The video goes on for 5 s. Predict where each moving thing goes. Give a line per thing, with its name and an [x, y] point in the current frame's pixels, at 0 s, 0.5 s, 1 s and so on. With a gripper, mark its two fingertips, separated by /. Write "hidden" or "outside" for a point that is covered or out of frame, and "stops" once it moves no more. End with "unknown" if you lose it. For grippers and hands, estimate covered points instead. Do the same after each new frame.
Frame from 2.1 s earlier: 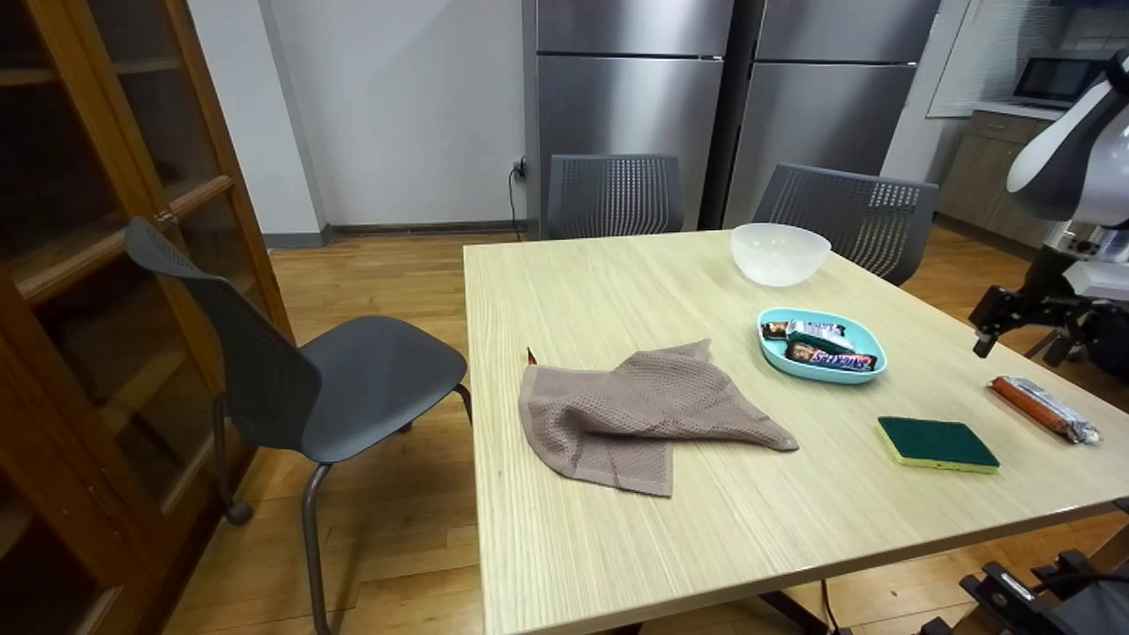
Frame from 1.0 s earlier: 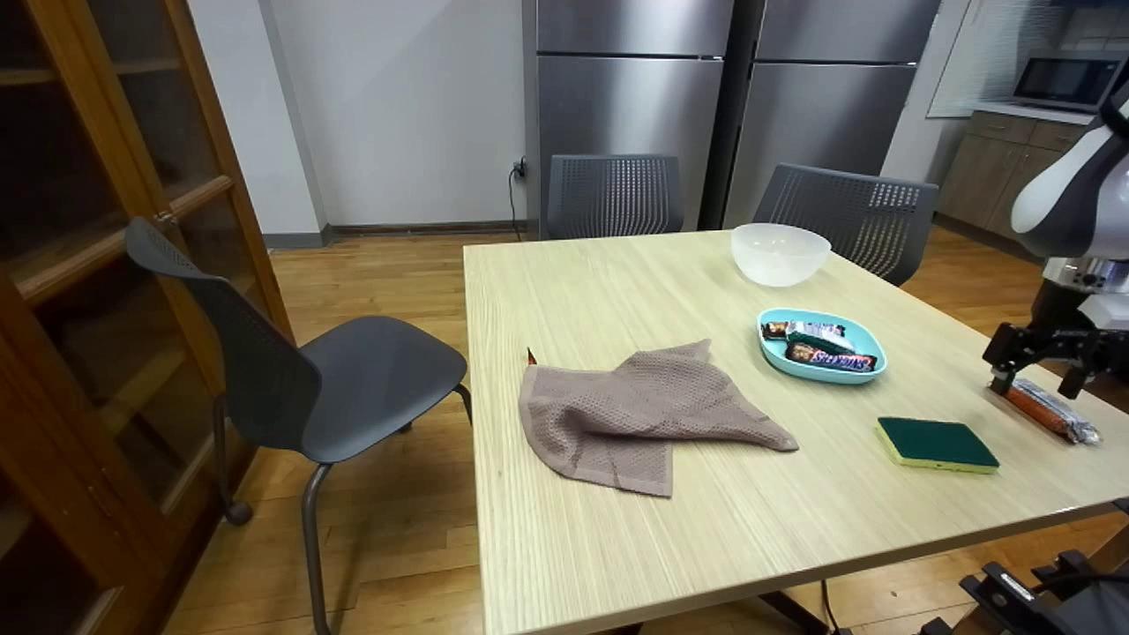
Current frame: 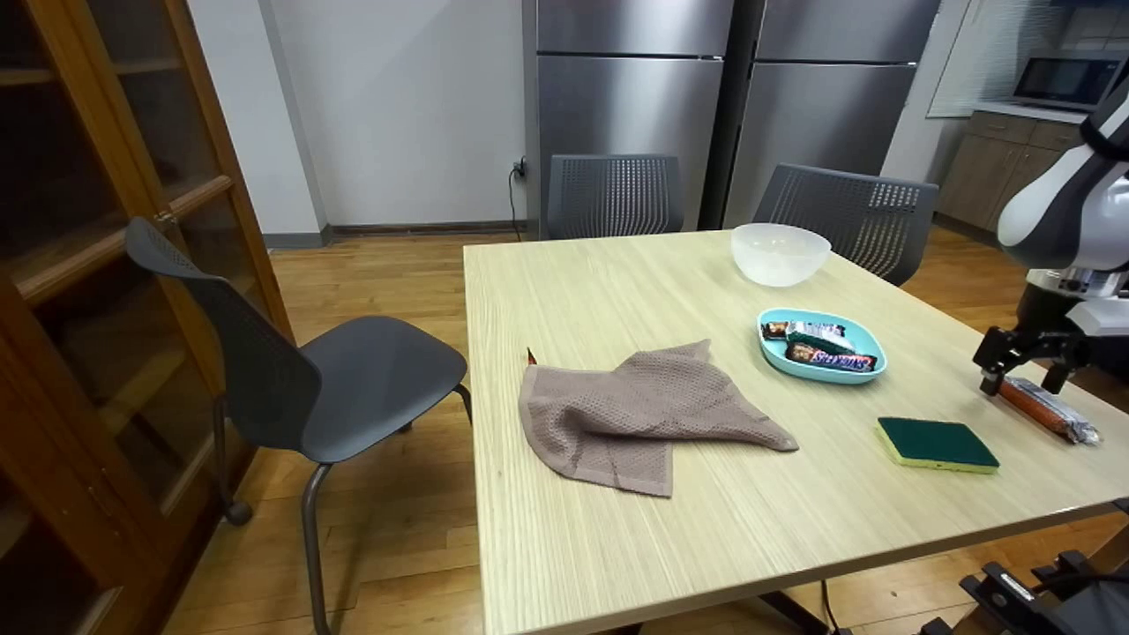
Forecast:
orange and silver snack bar: [1044, 409] [1044, 408] [1026, 394] [983, 362] [933, 329] [872, 295] [829, 280] [811, 279] [799, 285] [789, 292] [779, 299]
gripper: [1046, 389]/[991, 394] [1035, 393]/[997, 397] [1027, 380]/[1002, 382] [994, 346]/[969, 347] [924, 317]/[899, 312] [875, 288]/[851, 279] [839, 279]/[818, 268] [824, 281]/[804, 269] [812, 290]/[793, 278] [804, 298]/[785, 286] [821, 299]/[781, 275]

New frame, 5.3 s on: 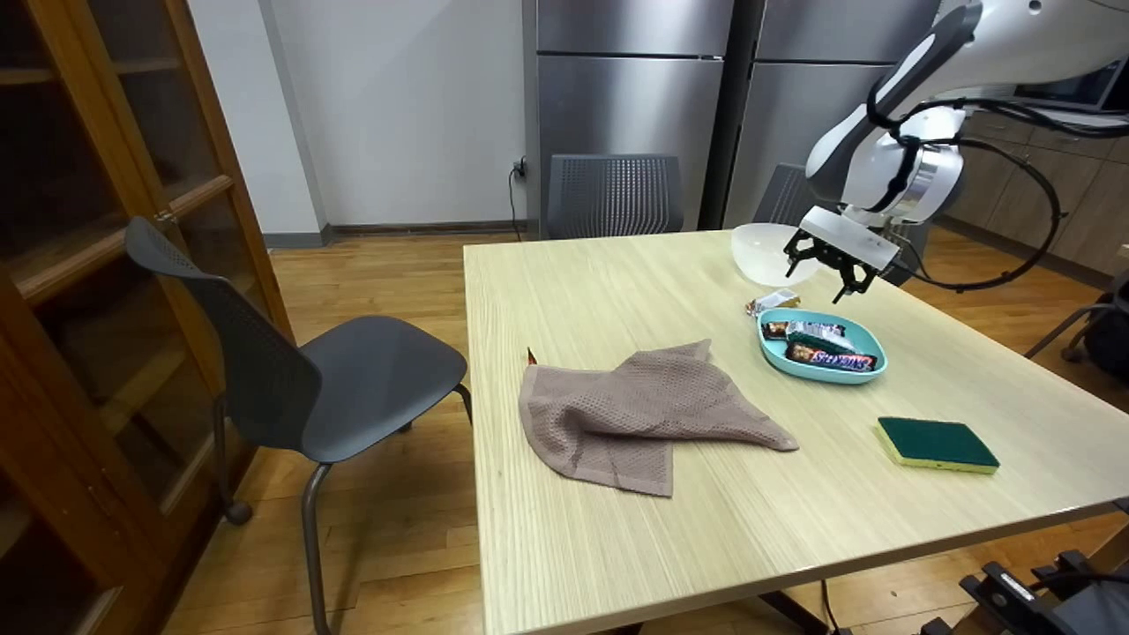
gripper: [835, 299]/[791, 277] [839, 300]/[794, 279] [832, 301]/[787, 281] [811, 294]/[765, 277] [816, 301]/[770, 286] [813, 306]/[768, 291] [794, 306]/[773, 299] [798, 305]/[778, 297] [804, 297]/[786, 287] [808, 297]/[789, 286] [811, 305]/[792, 295]

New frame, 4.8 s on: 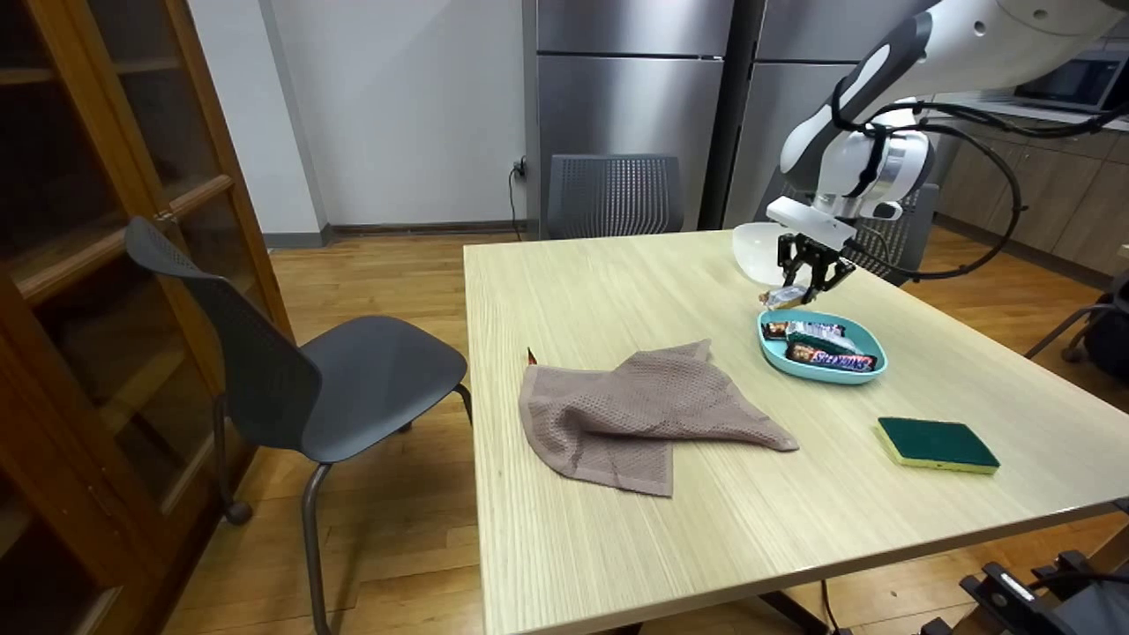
orange and silver snack bar: [785, 296] [794, 304] [801, 309] [801, 313] stops
gripper: [807, 302]/[788, 291] [820, 309]/[801, 299] [829, 316]/[810, 305] [829, 319]/[812, 308] [828, 322]/[811, 311] [834, 328]/[805, 310] [837, 319]/[799, 295] [824, 323]/[780, 299] [807, 343]/[757, 319] [783, 357]/[731, 333] [759, 367]/[707, 341]

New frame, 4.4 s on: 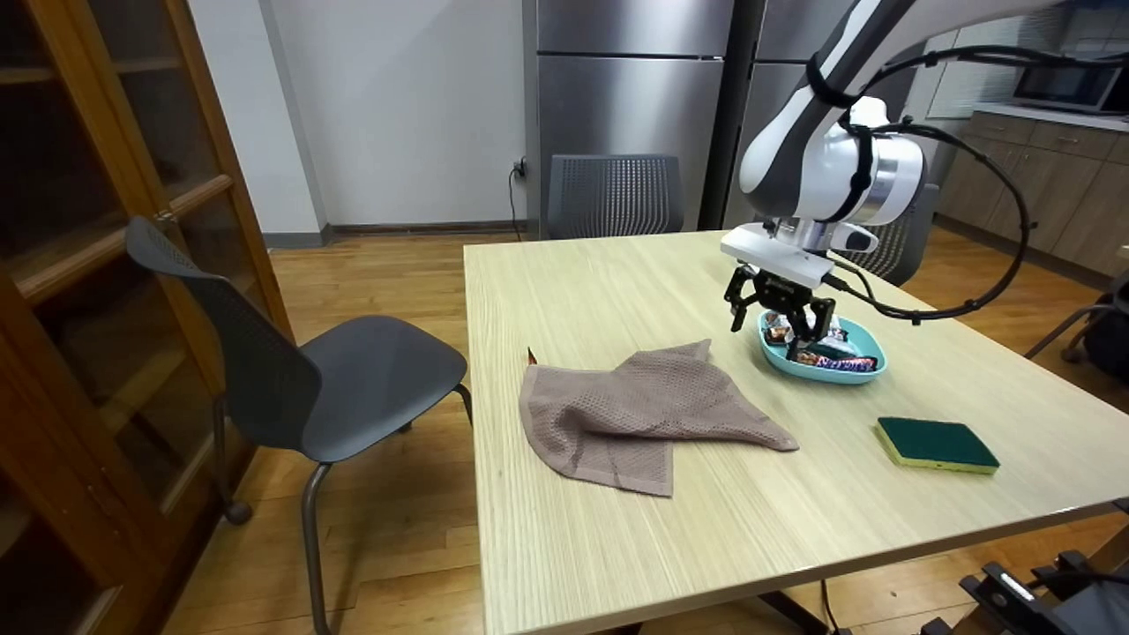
grey-brown towel: [640, 413] [640, 413] [640, 413] [640, 413] [642, 414] [643, 412] [645, 408] [652, 401] [669, 387] [680, 382] [684, 382]
gripper: [790, 356]/[738, 331] [761, 365]/[709, 339] [752, 381]/[699, 355] [746, 391]/[693, 364] [727, 388]/[698, 372] [711, 378]/[710, 378] [712, 365]/[711, 364] [719, 329]/[718, 329] [736, 304]/[735, 304] [753, 296]/[752, 295] [757, 307]/[756, 307]

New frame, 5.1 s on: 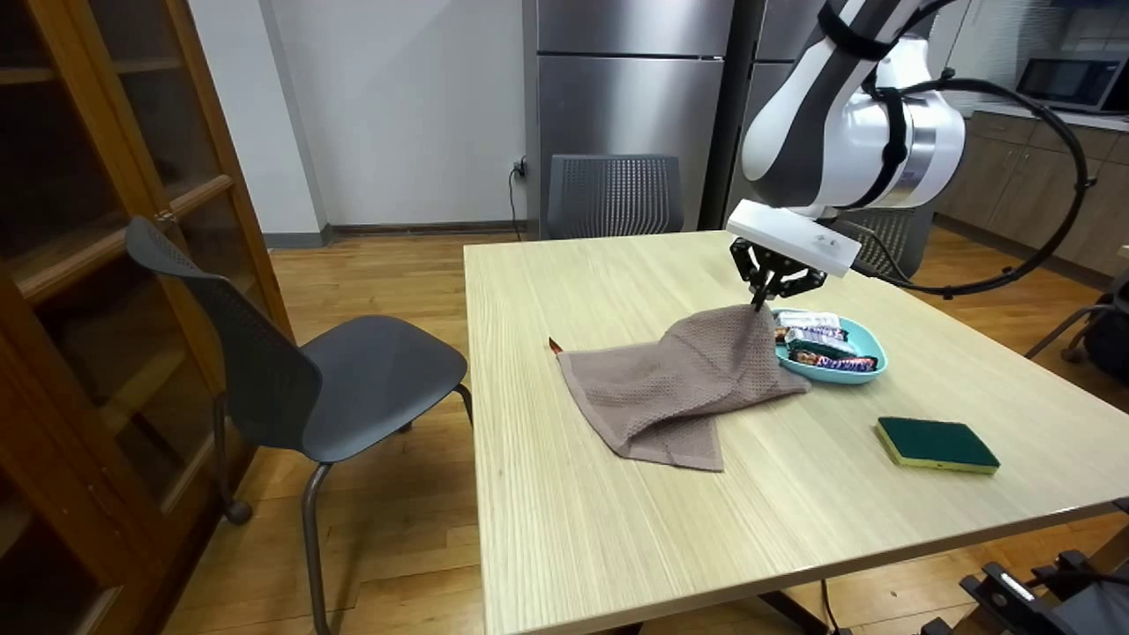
grey-brown towel: [684, 383] [689, 374] [712, 365] [735, 355] [758, 348] [780, 343] [795, 340] [804, 339] [813, 337] stops
gripper: [756, 306]/[755, 305] [764, 276]/[763, 275] [782, 254]/[781, 254] [799, 233]/[799, 232] [815, 224]/[814, 224] [842, 221]/[841, 221] [862, 223]/[861, 222] [873, 230]/[872, 230] [889, 240]/[889, 239] [908, 242]/[907, 242] [895, 235]/[894, 234]

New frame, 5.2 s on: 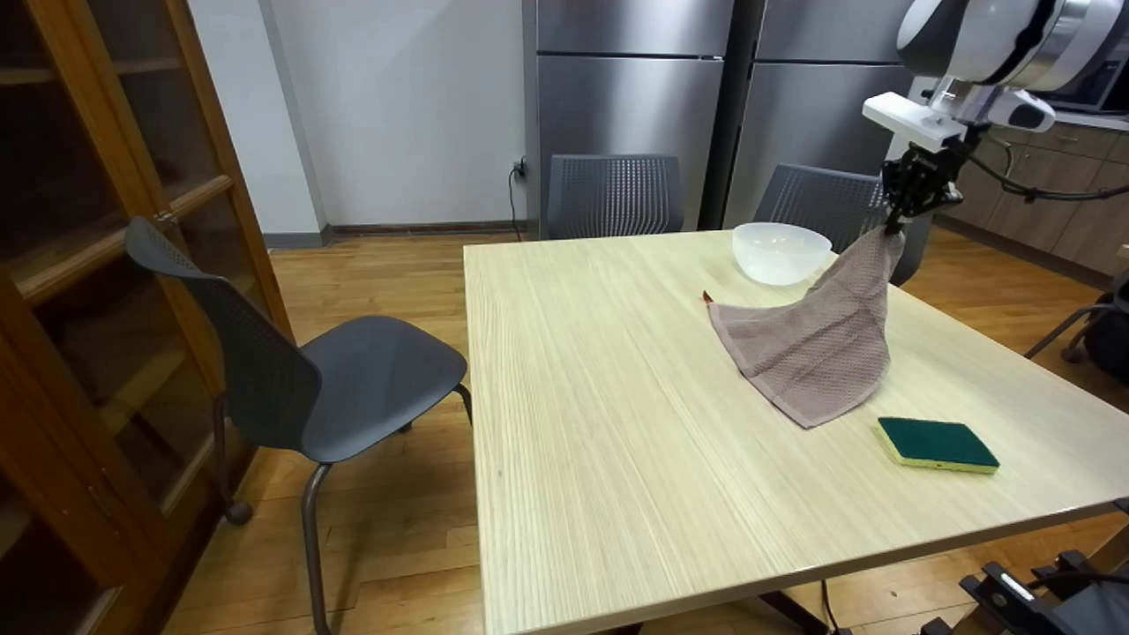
gripper: [890, 233]/[890, 232] [889, 232]/[888, 231] [893, 232]/[892, 231] [900, 235]/[899, 234] [907, 243]/[906, 243] [918, 265]/[899, 252] [932, 270]/[890, 241] [918, 271]/[876, 242] [898, 274]/[861, 242] [903, 289]/[866, 255] [928, 308]/[884, 268]

